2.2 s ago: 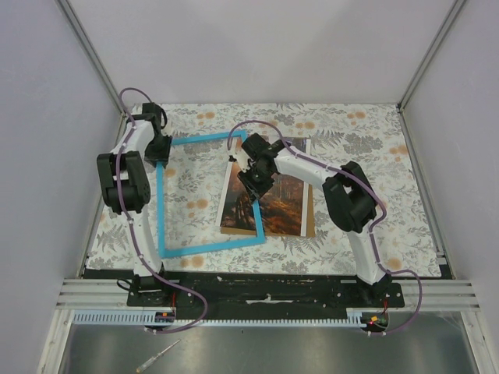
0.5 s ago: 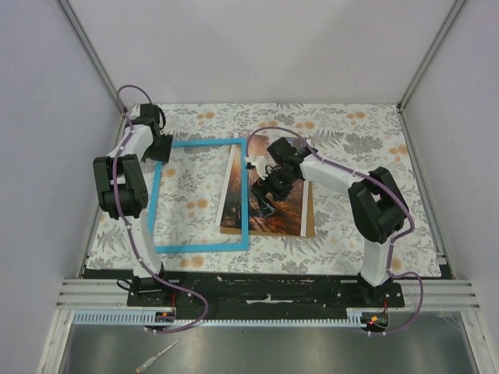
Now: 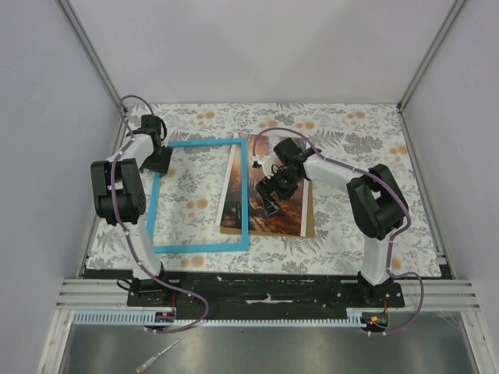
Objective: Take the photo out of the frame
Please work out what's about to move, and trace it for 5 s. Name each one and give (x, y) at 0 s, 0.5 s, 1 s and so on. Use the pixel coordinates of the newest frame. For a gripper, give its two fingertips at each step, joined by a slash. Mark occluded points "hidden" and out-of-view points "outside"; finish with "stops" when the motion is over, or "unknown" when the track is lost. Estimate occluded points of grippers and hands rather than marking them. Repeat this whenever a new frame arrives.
blue picture frame: (200, 195) (194, 194) (194, 194) (194, 194) (194, 194) (193, 194) (182, 192) (169, 191) stops
robot's left gripper: (143, 172)/(161, 176) (136, 168)/(154, 173) (128, 167)/(145, 172) (134, 154)/(153, 158) (143, 173)/(160, 177) (136, 177)/(154, 181) (124, 175)/(142, 180) (113, 172)/(131, 176) (110, 168)/(128, 173) (107, 169)/(124, 175) (105, 164)/(124, 169)

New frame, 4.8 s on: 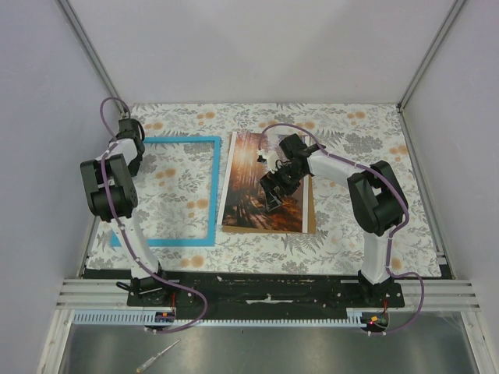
robot's left gripper: (106, 170)/(124, 176) (109, 167)/(128, 172) (114, 185)/(132, 190) (106, 178)/(124, 184) (118, 176)/(136, 180) (181, 162)/(197, 172) (192, 165)/(208, 173) (196, 153)/(212, 161) (198, 157)/(215, 165) stops
robot's right gripper: (269, 208)/(281, 196) (269, 208)/(282, 196) (269, 208)/(282, 196) (269, 208)/(282, 196) (270, 208)/(282, 196) (284, 195)/(298, 183) (289, 184)/(304, 172) (322, 190)/(339, 170) (325, 202)/(342, 181) stops

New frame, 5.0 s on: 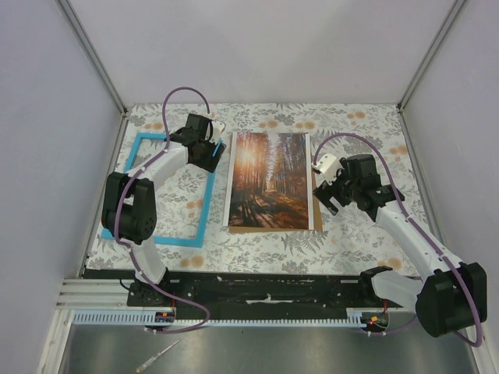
robot's left gripper: (197, 160)/(214, 168) (196, 160)/(214, 169) (196, 162)/(213, 170) (192, 162)/(210, 169) (194, 159)/(212, 166) (200, 164)/(217, 171) (203, 162)/(218, 168) (204, 153)/(218, 157) (201, 146)/(215, 151) (201, 142)/(216, 148) (212, 135)/(228, 140)
robot's right gripper: (324, 202)/(341, 181) (320, 203)/(337, 183) (320, 203)/(336, 183) (320, 205)/(336, 185) (316, 206)/(331, 186) (313, 207)/(328, 187) stops

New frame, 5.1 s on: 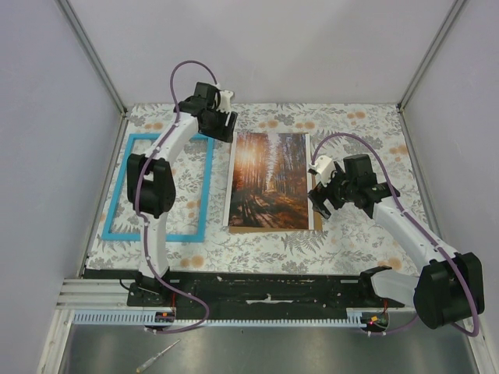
autumn forest photo: (270, 180) (270, 180) (270, 180) (270, 180) (270, 180) (272, 180) (276, 180) (279, 181) (281, 181) (283, 180) (285, 180)
brown backing board: (274, 182) (274, 182) (274, 182) (274, 182) (274, 182) (276, 183) (280, 184) (283, 185) (284, 185) (286, 185) (289, 186)
robot's left gripper: (216, 136)/(232, 141) (228, 150)/(242, 152) (227, 155)/(242, 156) (226, 160)/(241, 161) (224, 162)/(239, 163) (228, 163)/(242, 163) (238, 165)/(250, 164) (240, 162)/(251, 160) (243, 160)/(252, 158) (245, 158)/(251, 156) (249, 156)/(253, 154)
robot's right gripper: (313, 208)/(328, 188) (313, 206)/(329, 186) (308, 197)/(325, 181) (303, 169)/(320, 160) (305, 178)/(321, 173) (303, 179)/(318, 175) (302, 182)/(317, 179) (301, 185)/(315, 183) stops

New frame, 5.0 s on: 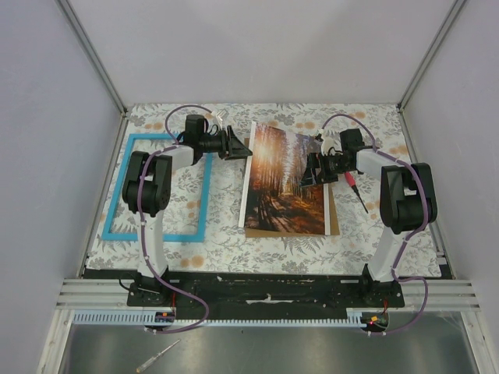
autumn forest photo: (285, 180) (286, 179) (286, 179) (283, 178) (272, 175) (250, 175) (224, 176) (200, 176) (191, 179) (186, 182) (187, 186)
robot's left gripper: (248, 156)/(253, 154) (250, 154)/(253, 152) (258, 157)/(262, 155) (255, 160)/(256, 160) (247, 156)/(247, 156) (218, 153)/(218, 153) (189, 150)/(189, 150) (167, 152)/(167, 152) (152, 156)/(152, 156) (148, 161)/(148, 161) (151, 176)/(154, 174)
robot's right gripper: (299, 186)/(313, 183) (299, 186)/(313, 183) (299, 186)/(312, 183) (299, 185)/(313, 183) (300, 181)/(314, 178) (300, 181)/(314, 178) (300, 181)/(314, 178) (300, 181)/(314, 178) (297, 183)/(311, 179) (290, 187)/(303, 182) (257, 183)/(266, 176)

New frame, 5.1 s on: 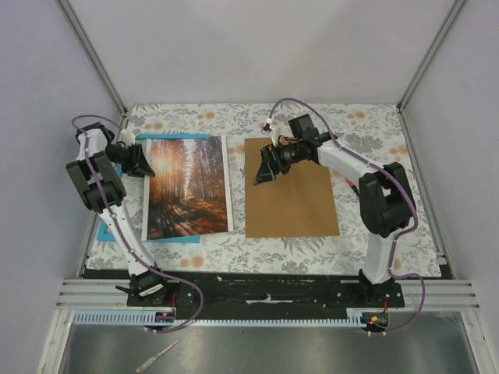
autumn forest photo: (187, 187) (191, 188) (194, 188) (197, 190) (201, 191) (205, 192) (212, 194) (215, 195) stops
robot's left gripper: (152, 177)/(155, 175) (153, 179)/(158, 177) (163, 181)/(168, 178) (165, 181)/(170, 178) (168, 182)/(172, 180) (173, 185)/(177, 182) (181, 182)/(185, 180) (185, 186)/(189, 183) (188, 188)/(192, 184) (180, 188)/(189, 179) (159, 187)/(169, 178)
robot's right gripper: (254, 183)/(264, 176) (238, 196)/(249, 192) (235, 201)/(245, 198) (236, 201)/(247, 199) (238, 199)/(247, 198) (245, 189)/(250, 190) (248, 194)/(255, 197) (254, 195)/(259, 199) (253, 194)/(255, 195) (252, 192)/(252, 192) (242, 180)/(242, 180)

